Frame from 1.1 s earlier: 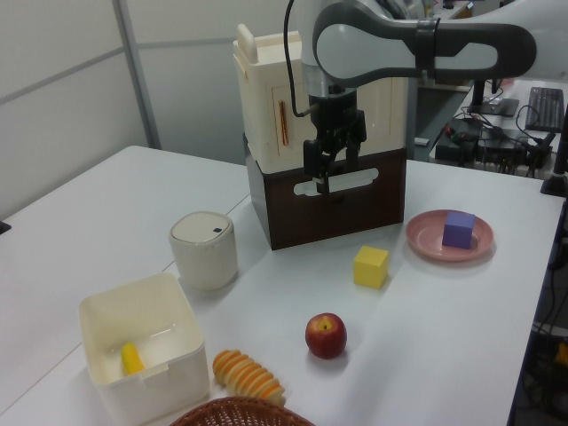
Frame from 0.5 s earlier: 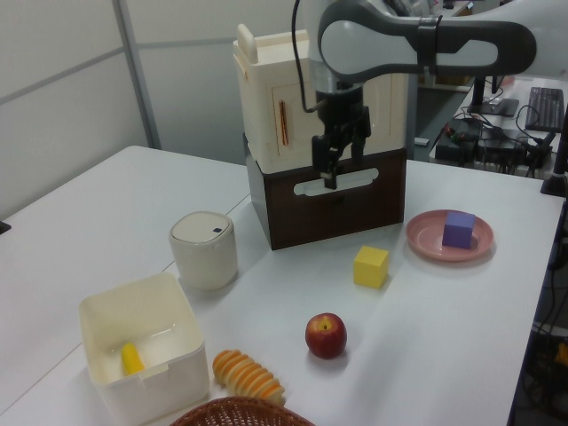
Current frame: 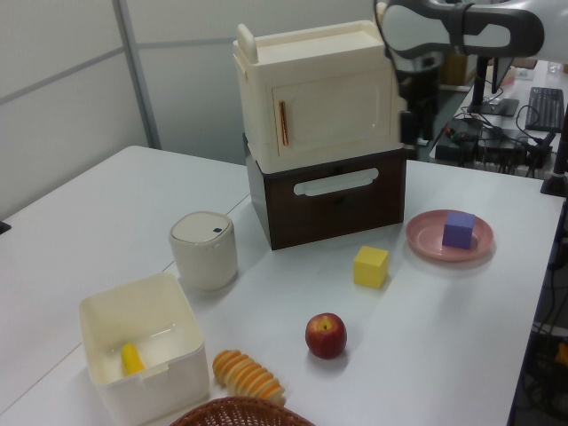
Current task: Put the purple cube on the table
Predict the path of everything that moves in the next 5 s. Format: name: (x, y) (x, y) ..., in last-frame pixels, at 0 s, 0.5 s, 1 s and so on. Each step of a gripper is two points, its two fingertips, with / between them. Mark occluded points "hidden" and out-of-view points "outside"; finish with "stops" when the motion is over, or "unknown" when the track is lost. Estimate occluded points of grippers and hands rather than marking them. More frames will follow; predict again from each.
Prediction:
gripper: (428, 141)/(413, 160) (462, 186)/(454, 202) (470, 211)/(464, 228) (469, 217)/(464, 231) (454, 201)/(450, 213) (384, 206)/(378, 223) (374, 210)/(365, 232) (432, 188)/(420, 208) (461, 195)/(437, 208) (472, 196)/(445, 209) (476, 204)/(450, 219)

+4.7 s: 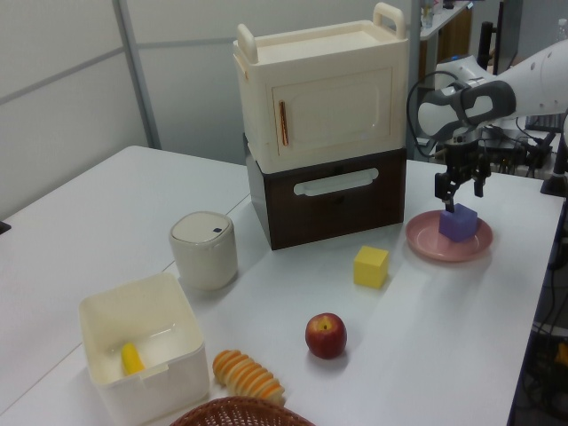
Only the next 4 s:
purple cube: (458, 223) (458, 223) (458, 223) (457, 223) (429, 225) (383, 229) (340, 271) (323, 304) (321, 309)
gripper: (479, 197)/(452, 212) (472, 205)/(446, 219) (470, 203)/(444, 217) (465, 217)/(444, 229) (442, 217)/(429, 227) (376, 225)/(363, 237) (354, 234)/(335, 253) (333, 222)/(310, 247) (328, 187)/(301, 212)

